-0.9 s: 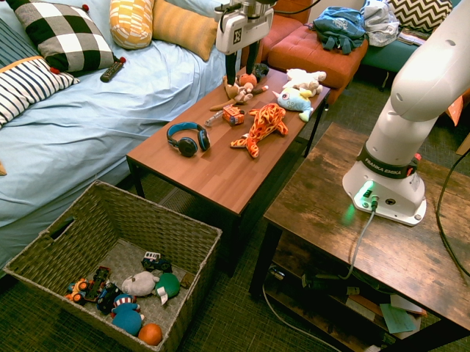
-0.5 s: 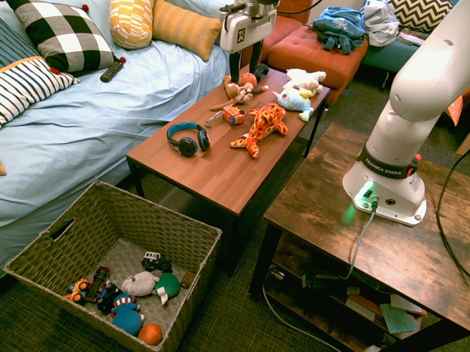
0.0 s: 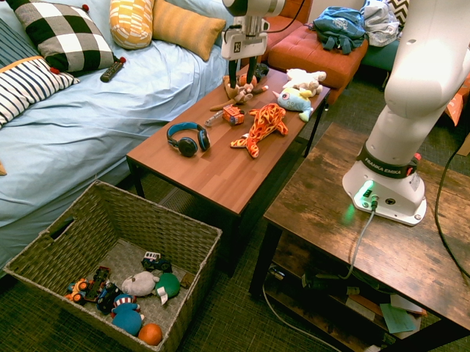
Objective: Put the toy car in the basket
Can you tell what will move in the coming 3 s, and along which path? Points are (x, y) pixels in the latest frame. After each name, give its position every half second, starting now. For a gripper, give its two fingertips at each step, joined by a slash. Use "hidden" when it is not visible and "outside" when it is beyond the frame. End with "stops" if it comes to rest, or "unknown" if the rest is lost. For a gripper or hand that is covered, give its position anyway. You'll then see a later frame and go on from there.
orange toy truck: (230, 115) (230, 115) (229, 115) (228, 116) (222, 96) (180, 106) (138, 173)
robot gripper: (233, 88)/(249, 83) (225, 113)/(239, 107) (224, 116)/(237, 109) (223, 117)/(236, 110) (217, 97)/(229, 91) (172, 108)/(186, 97) (131, 179)/(146, 161)

